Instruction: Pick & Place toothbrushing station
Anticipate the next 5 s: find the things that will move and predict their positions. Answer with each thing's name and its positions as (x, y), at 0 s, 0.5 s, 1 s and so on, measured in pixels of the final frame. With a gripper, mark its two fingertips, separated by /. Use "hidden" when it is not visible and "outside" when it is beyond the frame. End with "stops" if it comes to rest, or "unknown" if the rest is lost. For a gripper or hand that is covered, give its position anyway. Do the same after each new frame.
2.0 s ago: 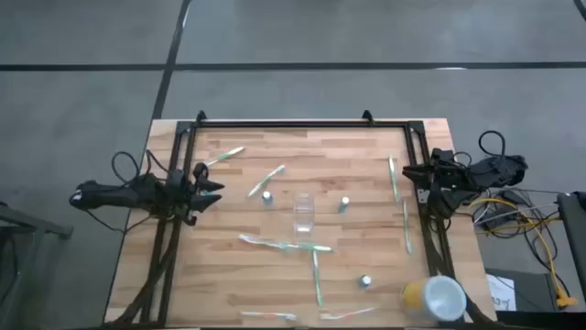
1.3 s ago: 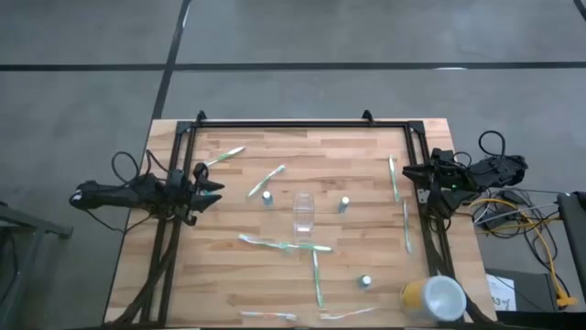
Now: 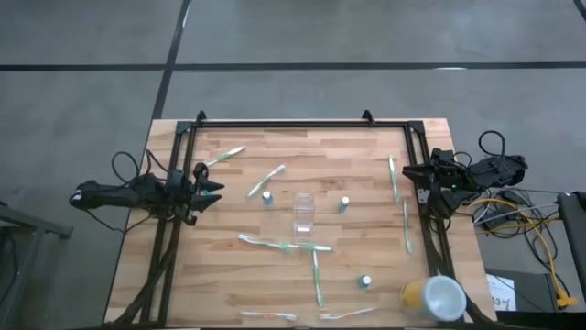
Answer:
robot's left gripper: (226, 188)/(224, 198) (226, 188)/(224, 198) (226, 188)/(224, 198) (230, 190)/(229, 199) (221, 177)/(223, 185) (223, 176)/(226, 183) (215, 170)/(219, 178) (210, 173)/(217, 179) (200, 182)/(208, 184) (205, 178)/(211, 186) (205, 179)/(211, 189)

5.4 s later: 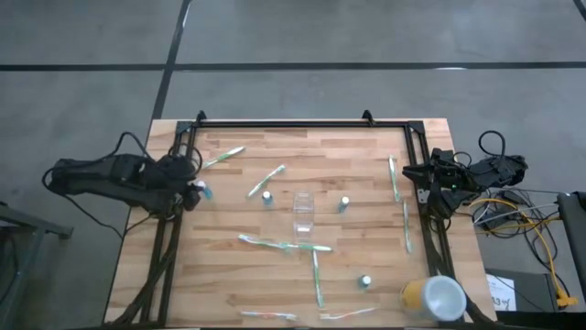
robot's left gripper: (198, 180)/(205, 189) (198, 182)/(205, 191) (189, 189)/(200, 195) (197, 178)/(208, 184) (193, 179)/(207, 184) (196, 182)/(209, 187) (198, 179)/(212, 184) (197, 177)/(211, 182) (197, 180)/(211, 184) stops

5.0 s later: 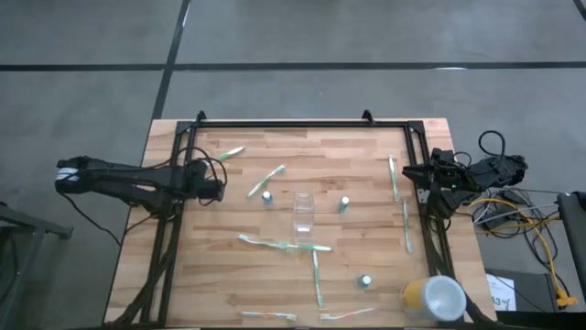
small blue mouthwash bottle: hidden hidden hidden hidden (246, 172) (270, 187) (290, 197) (294, 203) (294, 209) (294, 212) (299, 213)
robot's left gripper: (199, 182)/(211, 185) (202, 183)/(210, 185) (203, 183)/(209, 185) (213, 174)/(219, 176) (245, 165)/(249, 169) (268, 181)/(269, 187) (289, 189)/(289, 196) (292, 198)/(293, 204) (293, 202)/(294, 208) stops

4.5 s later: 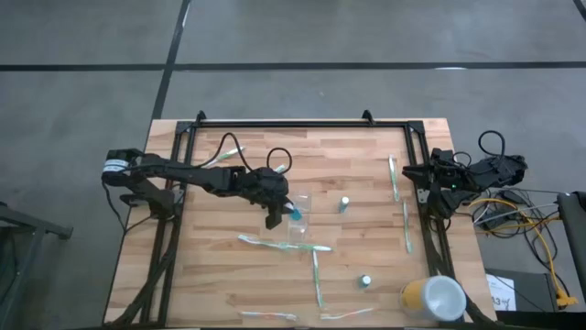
small blue mouthwash bottle: hidden hidden hidden hidden hidden (267, 198) (267, 198) (268, 198) (269, 197) (271, 195) (279, 191)
robot's left gripper: (293, 204)/(293, 211) (294, 204)/(294, 211) (286, 190)/(288, 197) (271, 187)/(277, 195) (262, 183)/(270, 191) (265, 188)/(270, 198) (265, 188)/(270, 198) (266, 190)/(270, 198) (266, 192)/(269, 197) (269, 190)/(272, 195) (278, 181)/(280, 187)

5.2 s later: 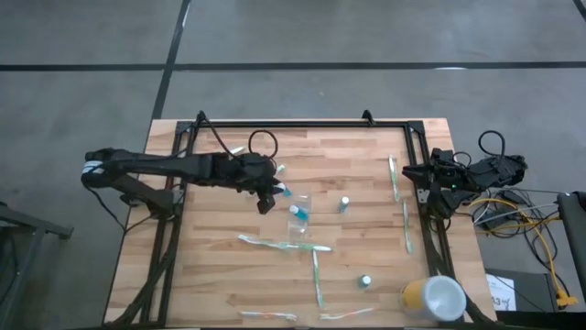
small blue mouthwash bottle: (284, 190) (292, 204) (294, 203) (296, 200) (297, 199) (297, 200) (296, 201) (295, 204) stops
robot's left gripper: (281, 183)/(283, 189) (288, 194)/(289, 200) (291, 196)/(292, 202) (294, 191)/(296, 197) (294, 190)/(295, 196) (296, 190)/(297, 197) (296, 192)/(297, 198) (295, 196)/(296, 202) (293, 199)/(294, 205) (292, 198)/(295, 207) (296, 183)/(299, 193)

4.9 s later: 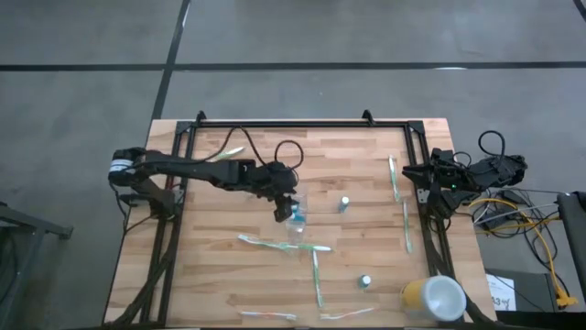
wrapped green and white toothbrush: (265, 243) (265, 243) (265, 243) (265, 243) (265, 243) (265, 243) (266, 243) (267, 244) (266, 245) (264, 241) (262, 228)
robot's left gripper: (296, 190)/(298, 200) (288, 175)/(291, 186) (277, 178)/(280, 188) (267, 195)/(268, 205) (258, 213)/(258, 223) (243, 222)/(244, 231) (240, 230)/(241, 239) (242, 234)/(242, 244) (241, 238)/(241, 240) (238, 237)/(238, 237) (234, 225)/(234, 225)

